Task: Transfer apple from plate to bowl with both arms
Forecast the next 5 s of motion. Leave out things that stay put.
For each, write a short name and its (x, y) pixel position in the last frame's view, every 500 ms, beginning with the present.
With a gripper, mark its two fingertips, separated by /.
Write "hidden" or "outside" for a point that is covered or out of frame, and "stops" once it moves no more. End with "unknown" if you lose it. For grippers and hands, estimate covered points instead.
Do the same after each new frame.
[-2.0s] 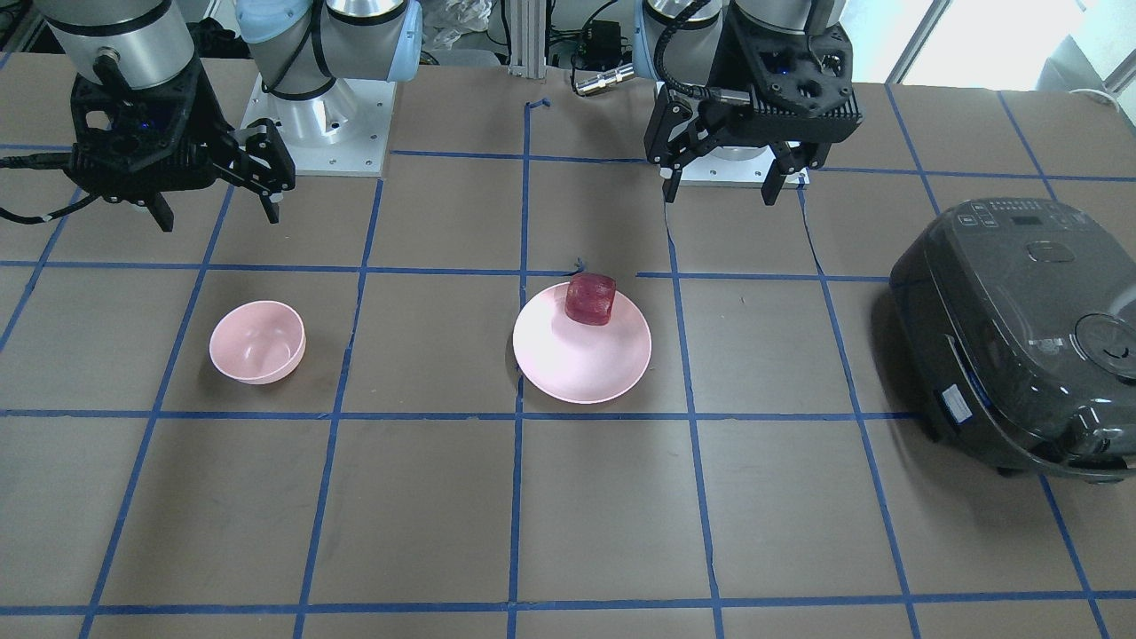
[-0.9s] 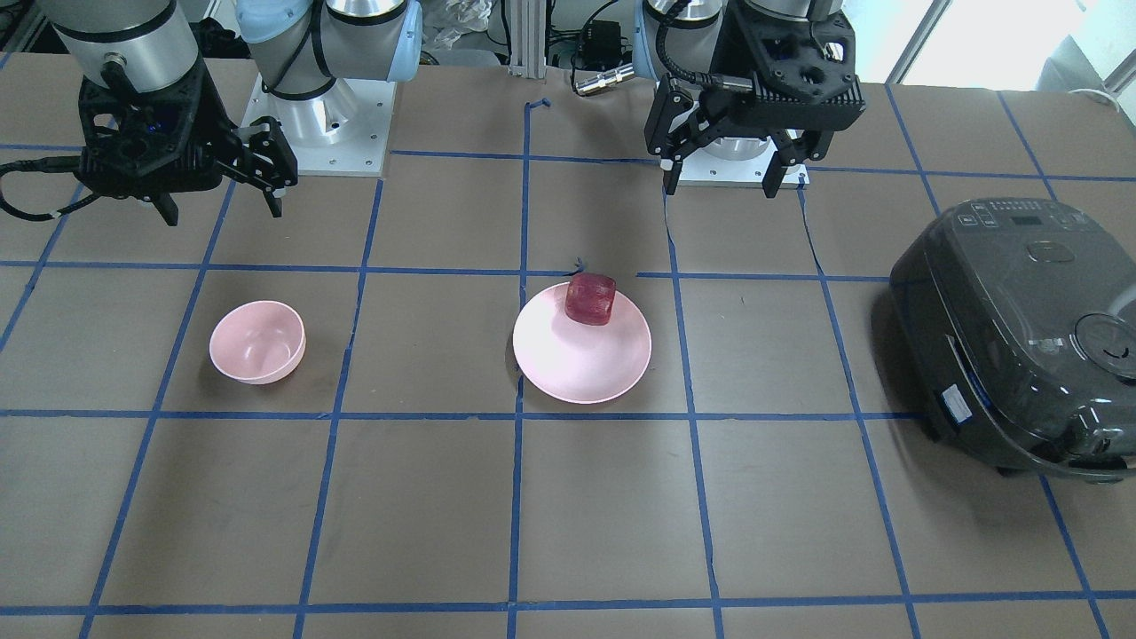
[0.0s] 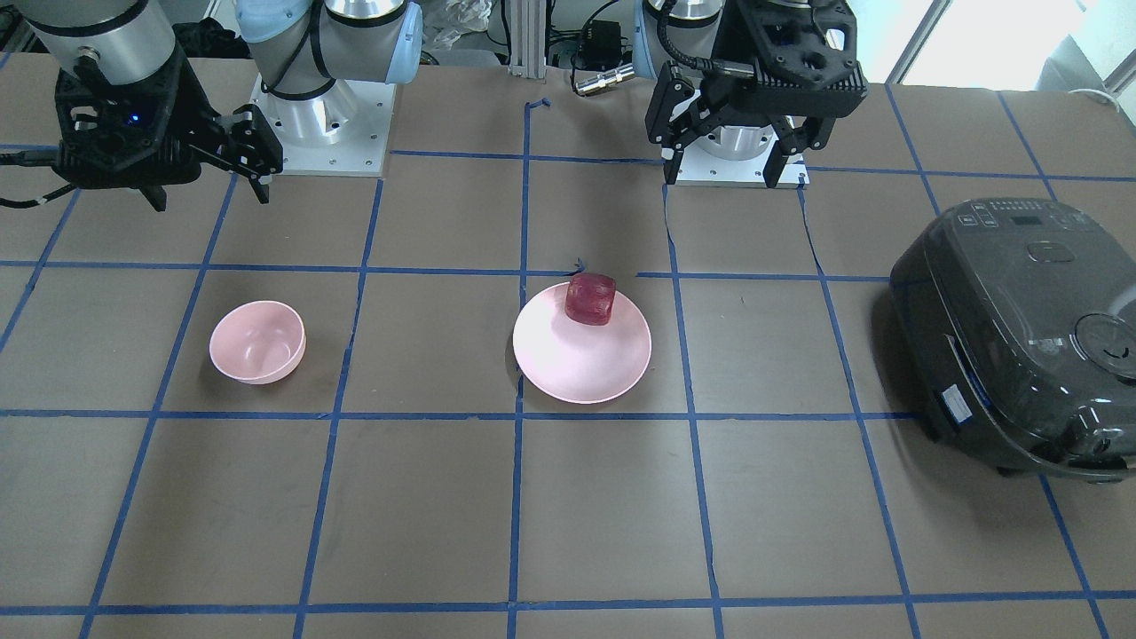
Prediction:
red apple: (591, 298) (591, 298) (591, 298) (591, 298) (591, 298) (591, 298) (590, 300) (588, 303) (584, 308) (579, 314) (575, 319)
robot's left gripper: (766, 181)/(674, 179) (760, 178)/(669, 177) (723, 186)/(636, 183) (663, 229)/(588, 228) (634, 266)/(571, 264) (624, 291)/(564, 289) (619, 307)/(561, 304) (611, 311)/(567, 307) (606, 327)/(556, 323) stops
robot's right gripper: (261, 193)/(166, 200) (266, 185)/(173, 192) (269, 184)/(176, 192) (267, 187)/(175, 195) (231, 204)/(141, 209) (199, 259)/(116, 265) (237, 320)/(165, 326) (246, 349)/(178, 353) (244, 347)/(187, 347) (237, 347)/(209, 346) (239, 346)/(236, 346)

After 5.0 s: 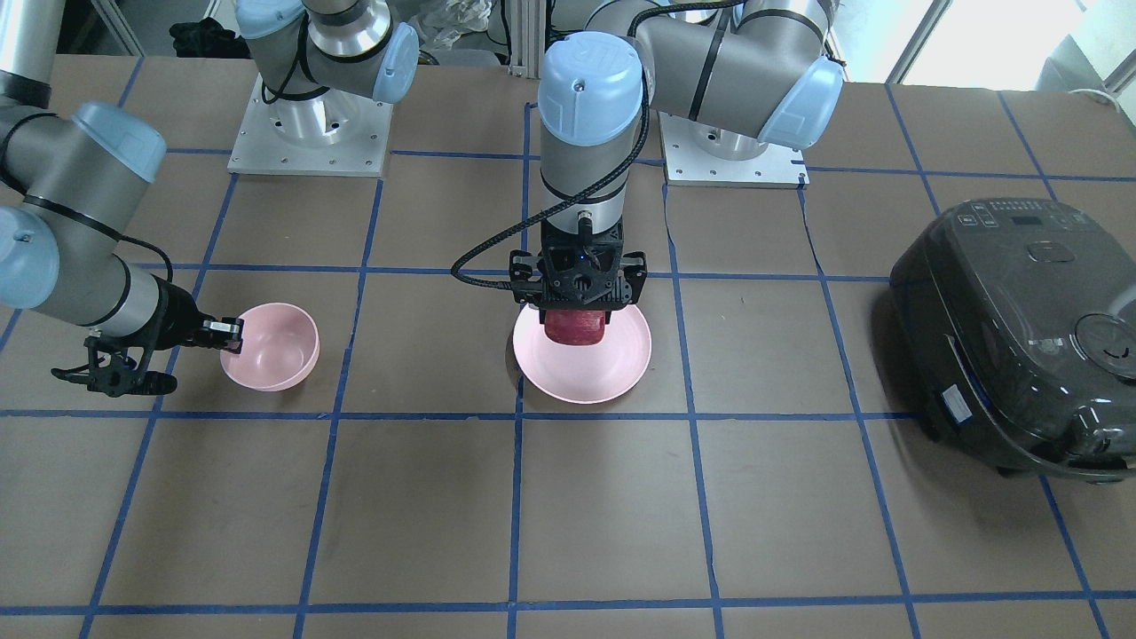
red apple: (575, 319) (576, 319) (576, 319) (575, 320) (571, 321) (533, 322) (473, 324) (430, 327) (427, 337) (423, 346) (421, 351)
small pink bowl: (270, 346) (329, 343) (387, 339) (425, 339) stops
robot's left gripper: (604, 322)/(548, 323) (606, 323)/(549, 323) (606, 323)/(550, 324) (606, 323)/(551, 324) (602, 322)/(548, 327) (551, 318)/(499, 330) (471, 319)/(420, 329) (451, 329)/(401, 337) (448, 333)/(399, 341) (453, 331)/(388, 341) (483, 315)/(411, 320)
robot's right gripper: (235, 346)/(232, 346) (319, 343)/(316, 343) (386, 337)/(383, 337) (391, 336)/(387, 336) (386, 343)/(339, 342) (325, 328)/(251, 322) (276, 319)/(194, 311) (212, 316)/(125, 302) (199, 315)/(110, 299) (192, 313)/(101, 297) (182, 308)/(89, 290)

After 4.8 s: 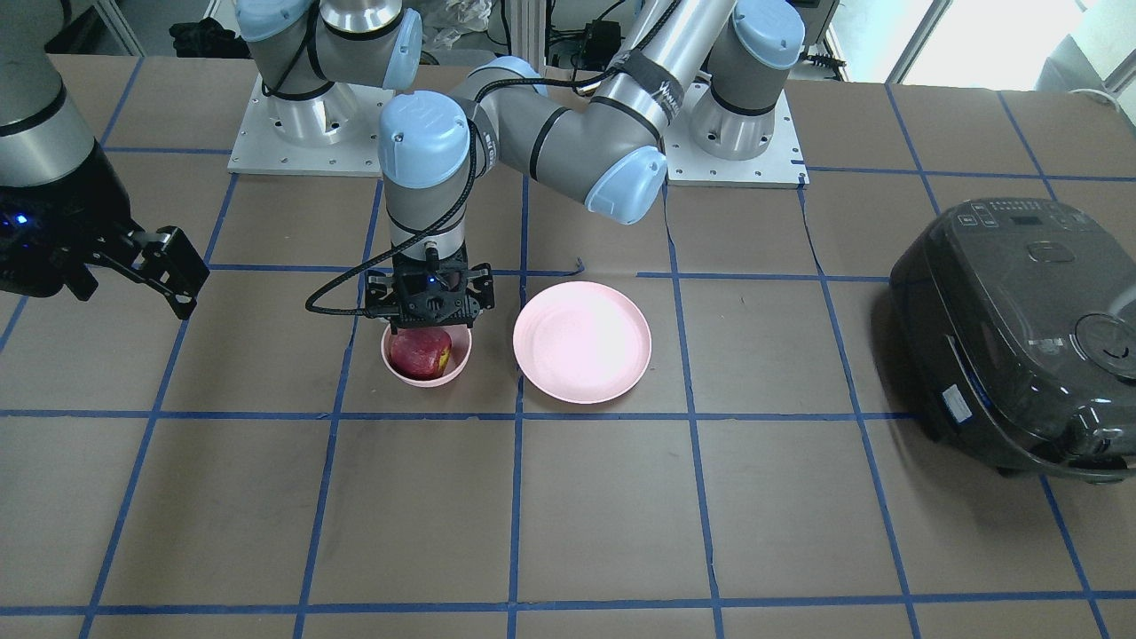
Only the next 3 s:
robot's left gripper: (465, 328)/(396, 335) (512, 266)/(436, 266) (585, 187)/(503, 180) (716, 196)/(630, 198) (776, 209)/(689, 214) (792, 220)/(701, 219) (791, 218)/(701, 217)
robot's right gripper: (186, 311)/(94, 294) (195, 297)/(101, 281) (277, 262)/(182, 256) (305, 247)/(213, 246) stops

